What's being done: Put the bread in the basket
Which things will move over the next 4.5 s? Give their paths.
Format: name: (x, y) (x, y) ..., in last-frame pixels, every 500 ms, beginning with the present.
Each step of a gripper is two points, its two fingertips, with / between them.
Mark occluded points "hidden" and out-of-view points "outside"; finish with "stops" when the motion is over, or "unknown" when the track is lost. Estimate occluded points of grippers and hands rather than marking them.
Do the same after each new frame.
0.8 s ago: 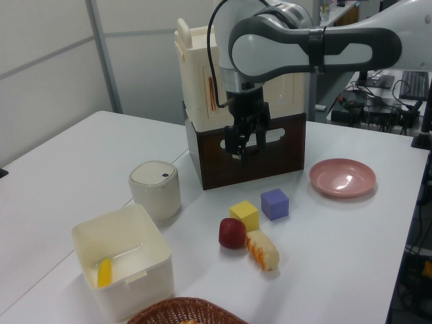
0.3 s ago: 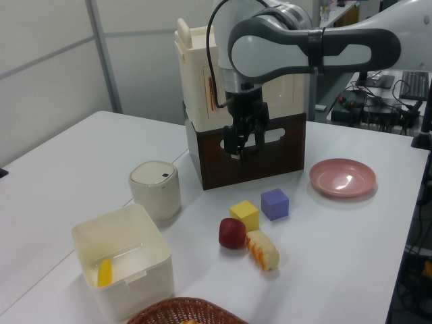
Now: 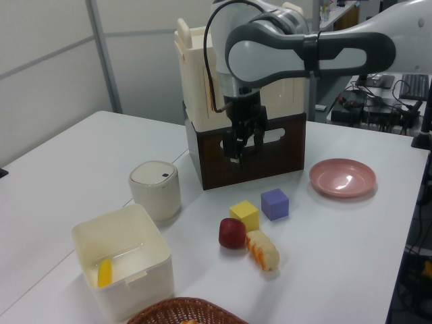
bread roll with orange stripes: (263, 250) (263, 250) (263, 250) (263, 250) (263, 250) (260, 247) (253, 249) (229, 288) hidden hidden
gripper: (260, 151)/(241, 169) (263, 161)/(245, 180) (274, 185)/(250, 203) (274, 222)/(249, 240) (274, 239)/(252, 256) (268, 248)/(260, 254) (252, 248)/(244, 255) (218, 281)/(210, 293) (208, 308)/outside (191, 272)/(171, 306)

